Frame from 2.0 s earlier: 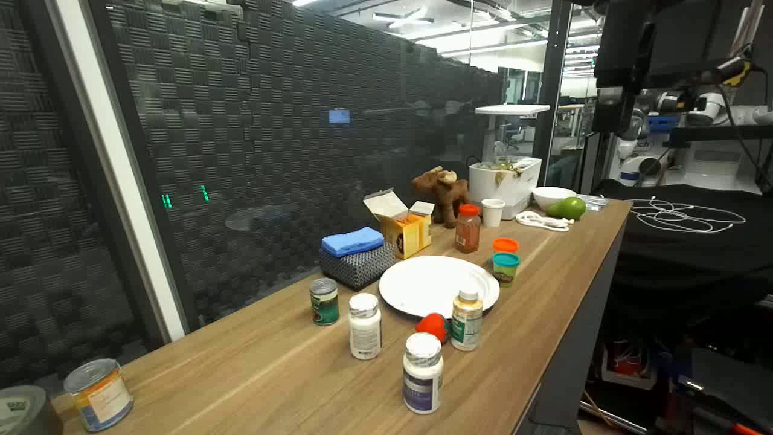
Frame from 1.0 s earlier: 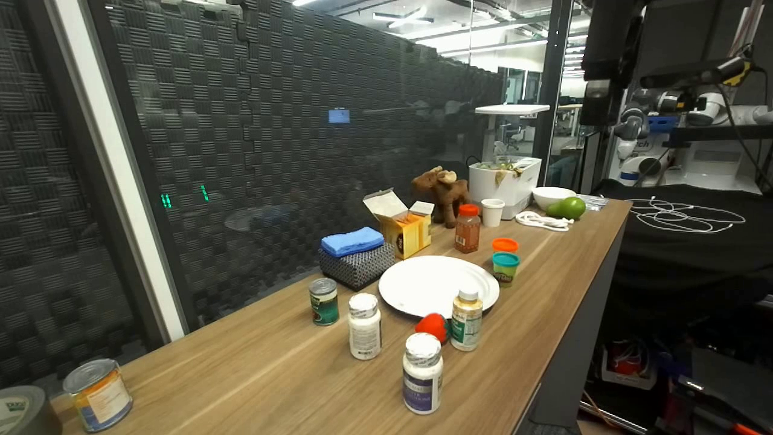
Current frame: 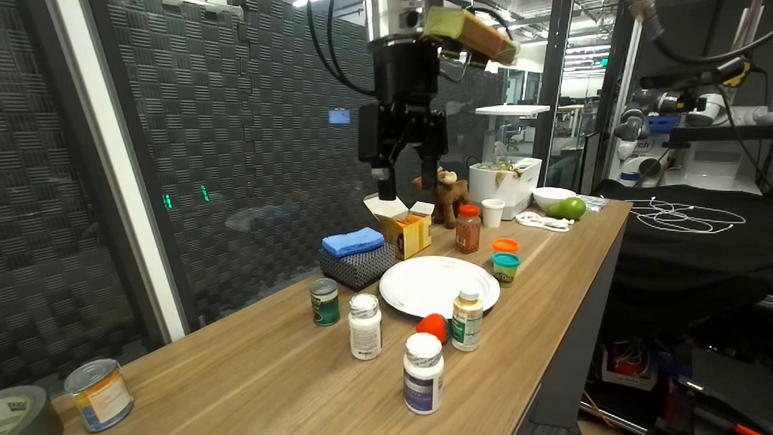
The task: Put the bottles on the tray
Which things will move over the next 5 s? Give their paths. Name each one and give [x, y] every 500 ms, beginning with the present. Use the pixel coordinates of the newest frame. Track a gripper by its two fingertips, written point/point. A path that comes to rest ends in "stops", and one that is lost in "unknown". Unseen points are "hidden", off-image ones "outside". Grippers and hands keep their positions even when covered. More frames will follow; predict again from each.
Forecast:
small green can: [324, 301] [324, 301] [324, 301] [324, 301] [324, 301] [324, 301] [326, 300] [324, 289] [358, 244] [398, 243] [412, 249]
gripper: [429, 189]/[390, 199] [382, 222]/[335, 236] [365, 251]/[318, 267] [360, 268]/[313, 285] [356, 278]/[310, 295] [352, 283]/[307, 300] [342, 291]/[317, 301] [334, 277]/[314, 285] [361, 227]/[341, 232] [414, 238]/[396, 244] [427, 241]/[411, 247]

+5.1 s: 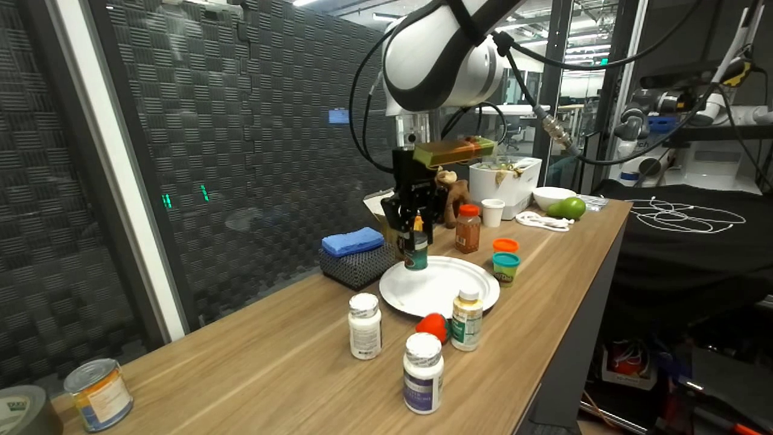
small green can: [415, 250] [411, 265] stops
white pill bottle: [365, 326] [365, 326] [365, 326] [365, 326] [365, 326] [365, 326] [365, 326] [365, 326] [368, 314] [375, 290] [381, 267]
gripper: [428, 243]/[412, 250] [422, 256]/[408, 262] [423, 257]/[408, 263] [424, 235]/[395, 243] [411, 213]/[371, 222] [395, 271]/[354, 298] [394, 289]/[355, 323] [386, 286]/[350, 318] [374, 300]/[357, 316] [365, 283]/[348, 297] [387, 239]/[370, 249]

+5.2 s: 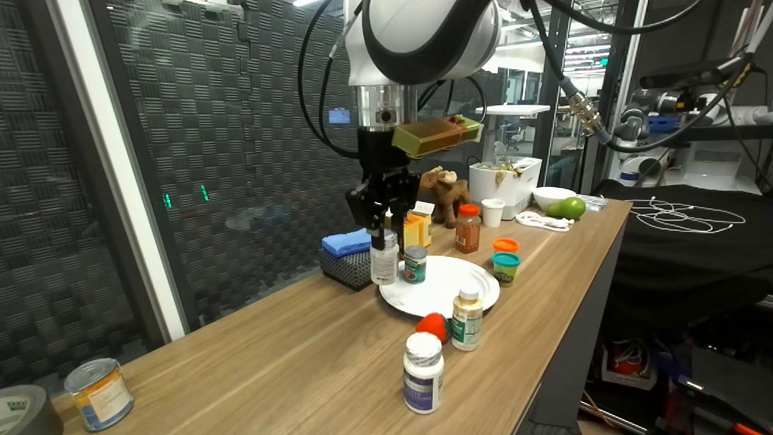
white pill bottle: [384, 257] [400, 263] [406, 272] [399, 270] stops
gripper: [396, 237]/[379, 247] [413, 241]/[397, 251] [419, 252]/[403, 261] [412, 254]/[396, 262] [410, 256]/[394, 264] [412, 251]/[386, 266] [424, 226]/[390, 242] [470, 240]/[436, 258] [488, 263]/[458, 288] [486, 273]/[461, 295] [480, 296]/[472, 305]

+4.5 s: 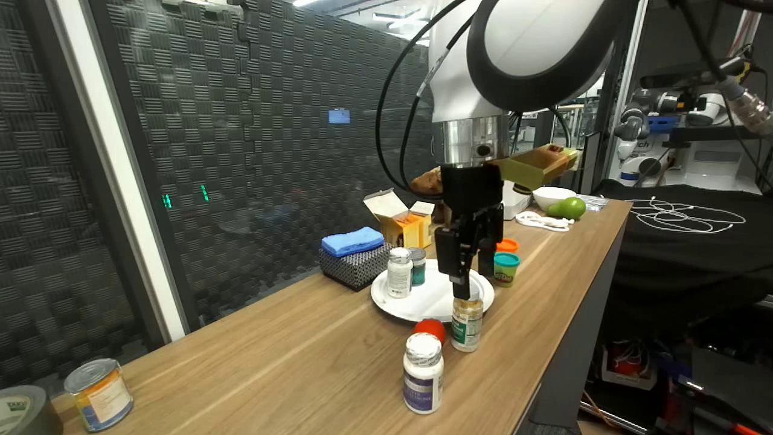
yellow bottle with green label: [466, 319] [468, 318] [472, 297] [485, 260] [462, 240] [447, 256] [441, 259] stops
gripper: [485, 275]/[463, 297] [480, 296]/[472, 305] [486, 274]/[478, 283] [513, 234]/[505, 240] [476, 217]/[467, 221] [458, 240]/[449, 245] [451, 242]/[442, 248] [448, 239]/[439, 245] [448, 242]/[439, 248] [454, 240]/[437, 250] [454, 214]/[422, 228]

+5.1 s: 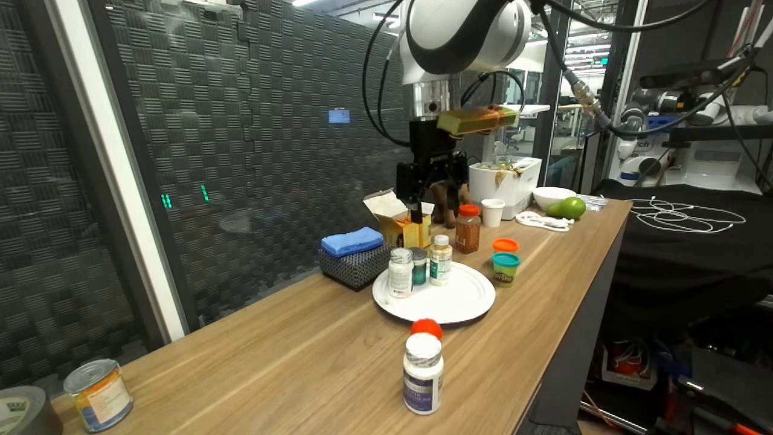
white bottle with purple label: [423, 373] [423, 373] [423, 373] [423, 373] [423, 373] [423, 373] [423, 373] [419, 361] [409, 291] [425, 282] [440, 273]
gripper: [452, 210]/[420, 223] [446, 214]/[407, 231] [442, 263]/[402, 296] [456, 304]/[423, 355] [441, 318]/[416, 371] [437, 319]/[417, 370] [433, 338]/[425, 364] [428, 331]/[420, 355] [425, 267]/[412, 283] [441, 233]/[426, 242] [456, 238]/[442, 248]

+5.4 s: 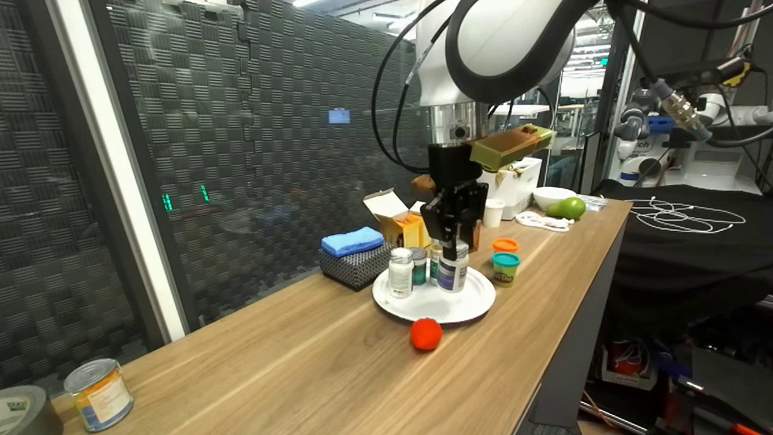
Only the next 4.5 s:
gripper: [466, 248]/[452, 258] [466, 245]/[451, 255] [470, 250]/[456, 259] [469, 251]/[455, 260] [474, 251]/[454, 265] [476, 224]/[444, 240] [460, 230]/[421, 253] [451, 286]/[417, 321] [448, 307]/[414, 343] [443, 315]/[409, 351]

